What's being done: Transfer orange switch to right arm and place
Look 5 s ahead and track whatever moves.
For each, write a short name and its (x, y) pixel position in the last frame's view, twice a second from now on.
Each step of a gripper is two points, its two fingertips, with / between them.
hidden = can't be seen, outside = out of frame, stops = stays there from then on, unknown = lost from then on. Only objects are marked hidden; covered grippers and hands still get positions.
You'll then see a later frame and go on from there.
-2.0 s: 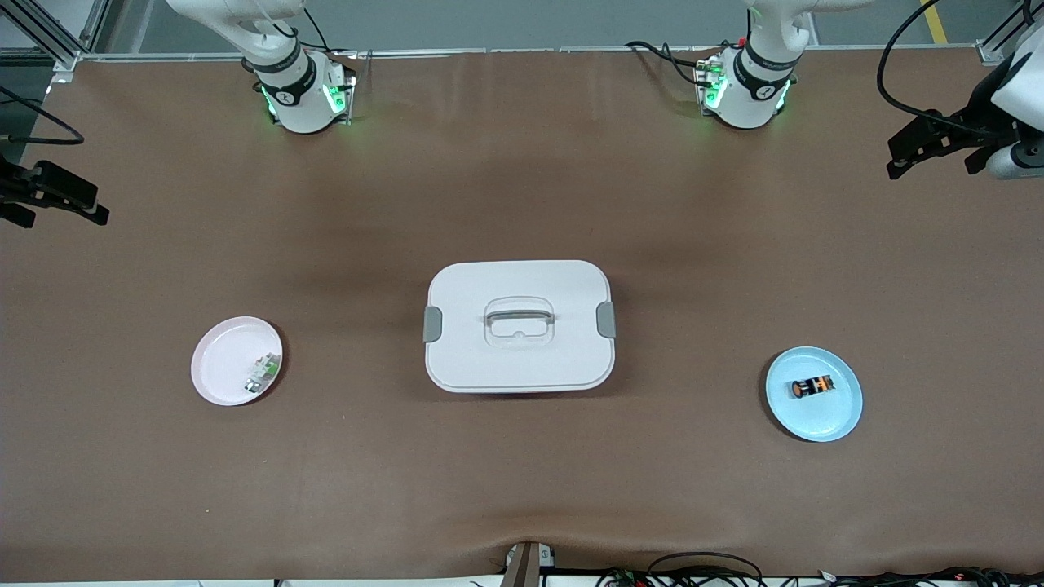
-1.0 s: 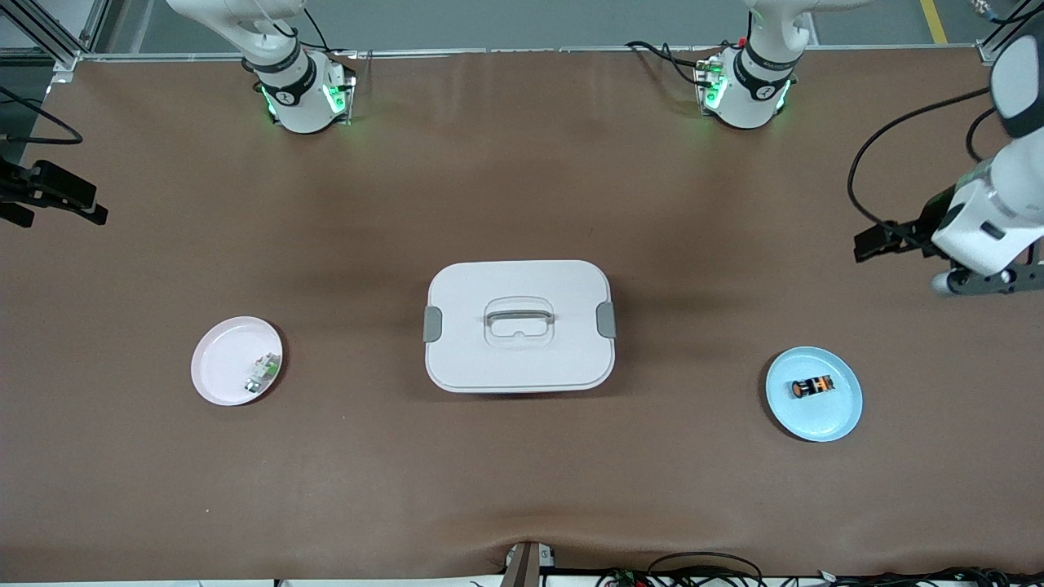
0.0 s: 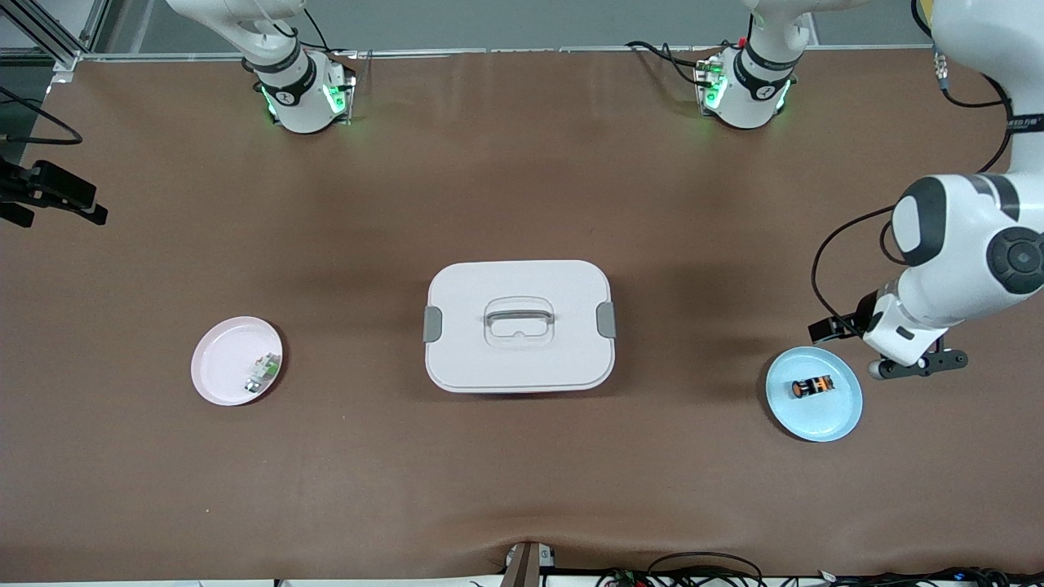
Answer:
orange and black switch: (812, 386) (812, 386) (812, 386) (812, 386) (812, 386) (812, 386) (814, 385) (817, 371) (803, 338) (760, 316) (716, 294)
robot's left gripper: (815, 339)/(863, 332) (796, 369)/(840, 360) (795, 375)/(840, 369) (799, 380)/(843, 375) (797, 386)/(840, 380) (796, 388)/(838, 382) (800, 389)/(832, 385) (811, 378)/(845, 373) (795, 336)/(831, 330) (762, 308)/(796, 299) (705, 297)/(737, 280)
robot's right gripper: (31, 220)/(100, 218) (31, 220)/(100, 218) (31, 220)/(100, 218) (31, 220)/(100, 218) (31, 220)/(100, 218) (31, 220)/(100, 218) (31, 220)/(100, 218) (31, 220)/(100, 218) (29, 221)/(98, 218) (25, 206)/(93, 204) (8, 201)/(78, 199)

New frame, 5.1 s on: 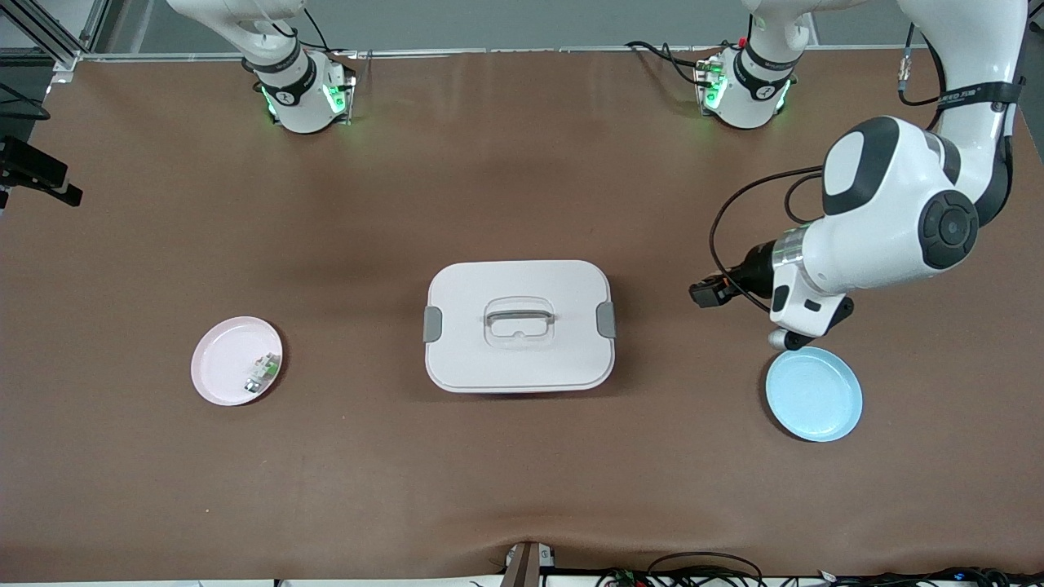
orange and black switch: (706, 289) (652, 265) (600, 245) (550, 228) (500, 212) (475, 206) (455, 203) (440, 201) stops
robot's left gripper: (693, 294)/(724, 276) (635, 275)/(662, 250) (584, 266)/(605, 233) (532, 248)/(550, 211) (487, 243)/(502, 204) (447, 241)/(460, 202) (427, 232)/(440, 194) stops
robot's right gripper: (4, 201)/(75, 199) (3, 201)/(74, 198) (12, 196)/(81, 193) (80, 202)/(130, 191) (167, 214)/(195, 208) (266, 202)/(294, 201) (364, 186)/(399, 182) (394, 187)/(434, 179) (406, 203)/(448, 195) (423, 214)/(464, 207) (434, 215)/(461, 210)

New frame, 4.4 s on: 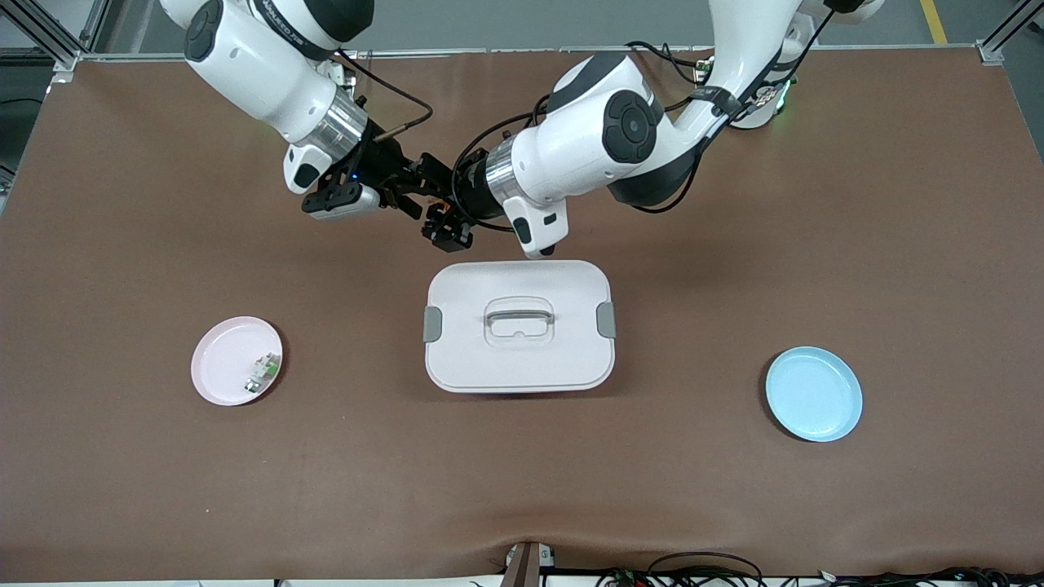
orange and black switch: (440, 201) (440, 201) (440, 201) (440, 201) (407, 215) (324, 250) (237, 292) (188, 345) (200, 376) (211, 384) (217, 376)
robot's left gripper: (427, 234)/(439, 195) (428, 235)/(440, 197) (429, 236)/(441, 198) (430, 243)/(445, 192) (435, 250)/(451, 198) (467, 269)/(482, 217) (556, 304)/(573, 252) (664, 332)/(687, 281) (764, 335)/(802, 293) (841, 336)/(899, 310) (894, 300)/(965, 285)
robot's right gripper: (422, 214)/(463, 207) (429, 214)/(463, 209) (441, 214)/(459, 211) (442, 214)/(460, 211) (434, 218)/(454, 213) (343, 247)/(363, 232) (218, 301)/(232, 280) (168, 355)/(177, 334) (186, 391)/(193, 371) (198, 395)/(205, 376) (205, 386)/(212, 367)

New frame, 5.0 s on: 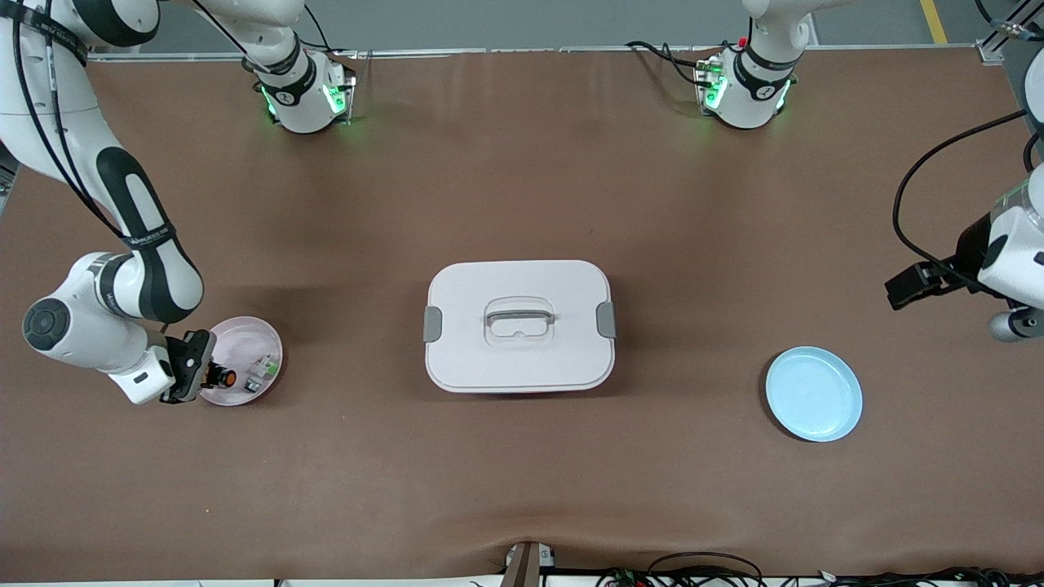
robot's left gripper: (895, 302)/(965, 287) (879, 257)/(948, 243) (891, 221)/(961, 211) (877, 209)/(947, 200) stops
robot's right gripper: (205, 386)/(211, 367) (213, 382)/(220, 363) (215, 381)/(222, 363) (203, 391)/(220, 351) (167, 375)/(194, 334) (126, 363)/(167, 326) (87, 348)/(142, 322) (69, 319)/(134, 311) (45, 295)/(107, 309) (27, 275)/(88, 290) (15, 258)/(82, 264)

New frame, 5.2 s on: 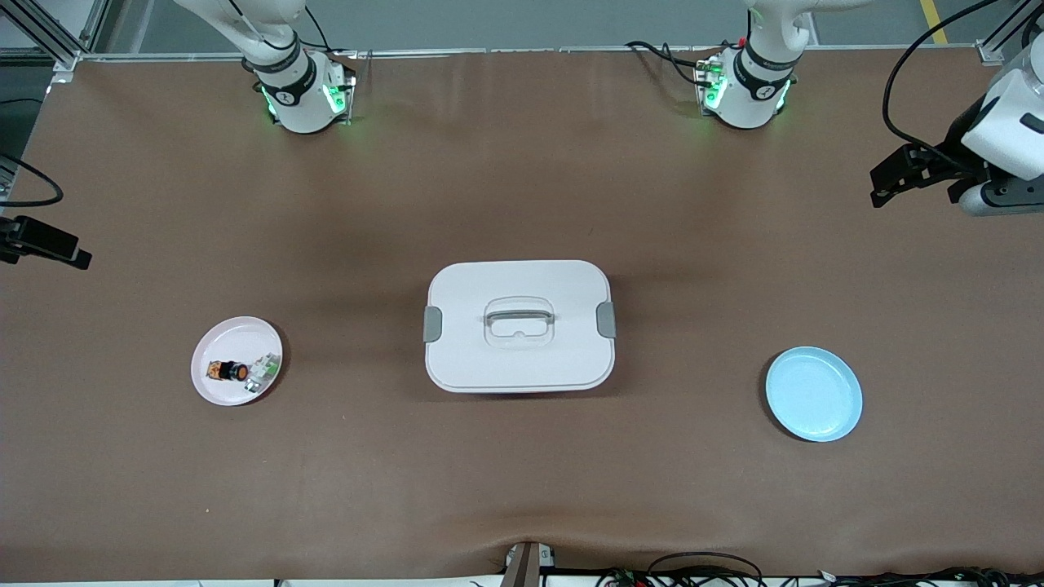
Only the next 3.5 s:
robot's right gripper: (17, 257)/(84, 262) (23, 252)/(89, 255) (23, 246)/(91, 251) (19, 245)/(87, 250) (15, 236)/(83, 241) (13, 231)/(82, 235) (22, 225)/(89, 229) (26, 217)/(92, 221)

